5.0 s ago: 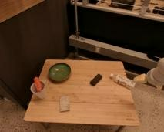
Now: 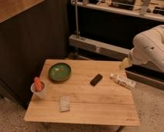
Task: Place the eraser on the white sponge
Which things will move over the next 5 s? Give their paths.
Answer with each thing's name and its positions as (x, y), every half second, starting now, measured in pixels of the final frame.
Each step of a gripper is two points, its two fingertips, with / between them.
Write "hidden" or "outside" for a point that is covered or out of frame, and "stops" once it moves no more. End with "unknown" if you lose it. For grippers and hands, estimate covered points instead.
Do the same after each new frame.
robot's right gripper: (140, 62)/(120, 68) (134, 59)/(115, 68) (130, 59)/(113, 68) (121, 57)/(105, 68) (118, 56)/(102, 66) (114, 56)/(100, 66) (112, 58)/(99, 68) (109, 60)/(97, 70) (108, 62)/(96, 72) (106, 63)/(95, 74) (104, 64)/(94, 76)

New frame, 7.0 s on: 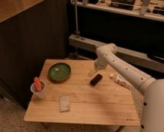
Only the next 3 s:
robot's right gripper: (102, 69)/(90, 75) (103, 73)/(89, 77) (105, 75)/(90, 77) (103, 75)/(89, 77) (102, 76)/(89, 78) (102, 77)/(88, 79) (101, 77)/(88, 80)

